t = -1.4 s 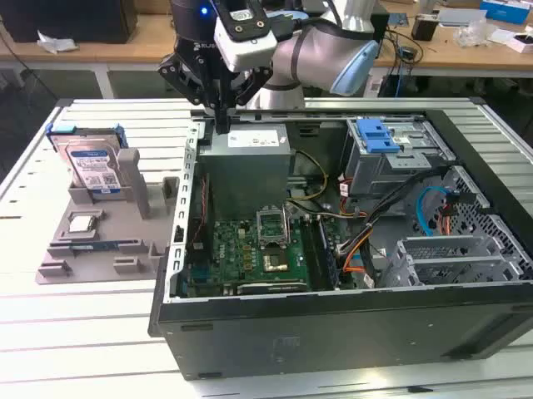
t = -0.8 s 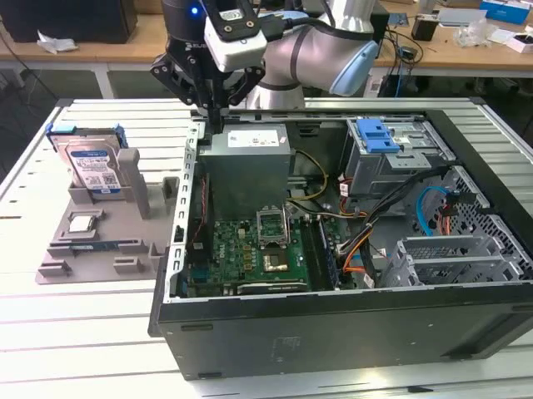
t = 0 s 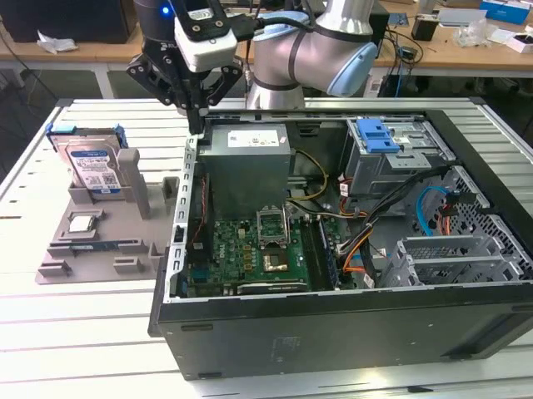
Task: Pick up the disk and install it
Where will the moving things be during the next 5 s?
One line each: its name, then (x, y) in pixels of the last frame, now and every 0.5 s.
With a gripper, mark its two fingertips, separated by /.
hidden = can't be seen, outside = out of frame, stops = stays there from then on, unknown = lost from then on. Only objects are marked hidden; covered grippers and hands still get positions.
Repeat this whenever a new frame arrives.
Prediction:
gripper: (201, 132)/(201, 132) (193, 132)/(193, 132) (182, 132)/(181, 132) (176, 132)/(176, 132) (169, 132)/(169, 132) (163, 132)/(162, 132) (156, 133)/(156, 133) (151, 133)/(151, 133) (143, 133)/(143, 133) (138, 133)/(137, 133) (131, 133)/(131, 133)

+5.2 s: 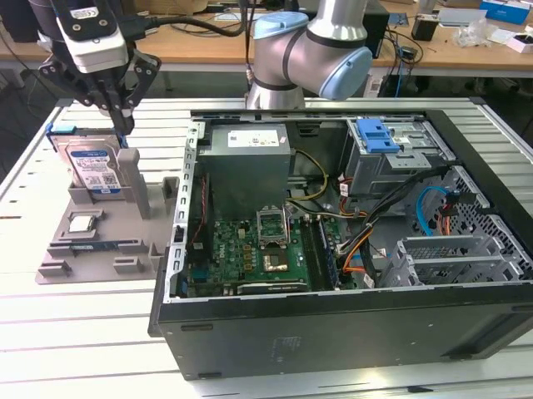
gripper: (129, 133)/(128, 133) (120, 133)/(120, 133) (114, 133)/(114, 133) (107, 133)/(106, 133) (101, 133)/(100, 133) (95, 133)/(94, 133) (88, 133)/(88, 133) (83, 133)/(82, 133) (77, 133)/(77, 133) (71, 133)/(71, 133) (64, 133)/(64, 133)

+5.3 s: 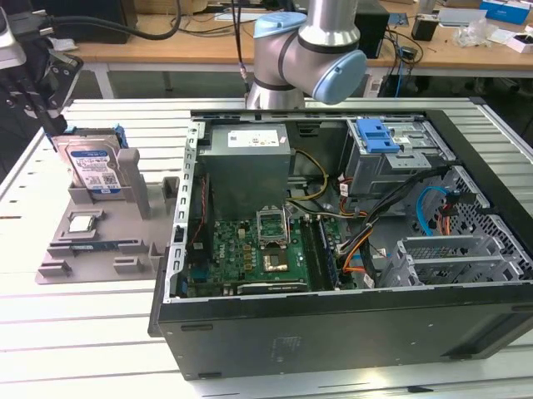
gripper: (61, 133)/(60, 133) (55, 134)/(55, 133) (50, 134)/(49, 134) (44, 134)/(44, 134) (36, 134)/(35, 134) (26, 134)/(26, 134) (19, 134)/(19, 134) (12, 134)/(12, 134) (14, 130)/(14, 130) (20, 123)/(19, 123) (22, 121)/(22, 121)

